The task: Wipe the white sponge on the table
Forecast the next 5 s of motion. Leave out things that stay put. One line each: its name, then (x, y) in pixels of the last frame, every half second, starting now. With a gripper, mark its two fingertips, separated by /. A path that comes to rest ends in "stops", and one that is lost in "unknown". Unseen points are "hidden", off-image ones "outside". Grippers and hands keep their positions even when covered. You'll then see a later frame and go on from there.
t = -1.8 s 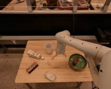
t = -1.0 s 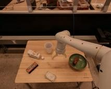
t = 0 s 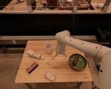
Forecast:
white sponge: (50, 77) (50, 77) (50, 77) (50, 77) (50, 77) (50, 77) (49, 76) (50, 74) (51, 71) (51, 68) (57, 70)
robot's right gripper: (64, 57)/(53, 59) (61, 59)/(50, 64) (57, 64)/(49, 73) (51, 69)/(44, 80) (51, 72)/(44, 83) (52, 73)/(47, 80) (51, 74)/(50, 75) (46, 73)/(46, 73) (46, 68)/(46, 68) (52, 66)/(51, 66) (61, 69)/(60, 69)

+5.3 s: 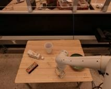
white sponge: (60, 73) (52, 74) (47, 70) (48, 64) (51, 66) (54, 70) (50, 73) (44, 70) (48, 65) (50, 66) (48, 70)
robot's right gripper: (61, 71)/(60, 72) (52, 74)/(51, 75) (46, 69)/(45, 70) (48, 63)/(48, 63) (55, 62)/(55, 63) (58, 68)/(57, 69) (50, 72)/(50, 73) (42, 70)/(42, 70) (47, 63)/(46, 64) (57, 64)/(56, 65) (56, 73)/(55, 74)

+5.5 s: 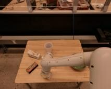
white sponge: (46, 74) (45, 68) (50, 66) (55, 69) (52, 73) (45, 73) (47, 68) (53, 67) (56, 70) (54, 74) (47, 73)
robot's right gripper: (45, 75)/(45, 76) (43, 69)/(43, 70) (50, 64)/(50, 64) (58, 69)/(58, 69) (54, 74)/(53, 74) (45, 74)/(44, 74) (46, 67)/(45, 67) (55, 65)/(54, 65) (59, 69)/(59, 70) (54, 74)/(54, 75) (46, 74)/(45, 75)

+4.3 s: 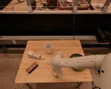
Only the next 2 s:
white sponge: (57, 73) (49, 75) (45, 70) (51, 67) (56, 64)
robot's right gripper: (57, 72)/(57, 73) (48, 75)/(48, 76) (45, 70)/(44, 71) (50, 64)/(49, 65) (57, 65)/(57, 66)

